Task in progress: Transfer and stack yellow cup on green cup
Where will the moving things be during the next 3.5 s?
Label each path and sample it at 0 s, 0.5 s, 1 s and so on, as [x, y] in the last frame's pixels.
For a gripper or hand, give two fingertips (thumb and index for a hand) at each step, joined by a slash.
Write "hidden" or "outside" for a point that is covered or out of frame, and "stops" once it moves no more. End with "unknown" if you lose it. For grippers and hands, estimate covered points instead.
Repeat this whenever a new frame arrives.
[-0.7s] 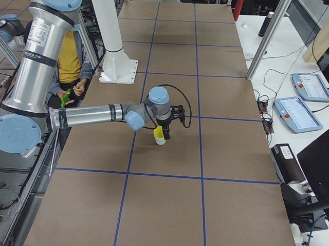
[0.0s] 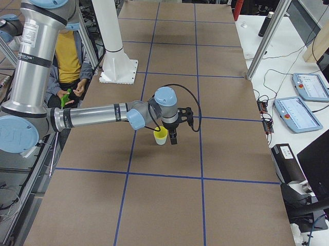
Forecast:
green-handled reacher tool: [57, 134] [57, 134] [57, 134] [57, 134] [47, 136] [37, 138] [36, 145] [42, 152]
human hand on the left: [68, 93]/[67, 100] [68, 93]/[66, 100] [67, 93]/[66, 99] [68, 93]/[66, 99] [63, 93]/[61, 100] [59, 94]/[57, 100] [54, 97]/[51, 102] [50, 101]/[47, 105]
robot's right gripper: [173, 128]/[175, 143] [167, 145]/[169, 162] [150, 166]/[149, 185] [148, 168]/[147, 187] stops

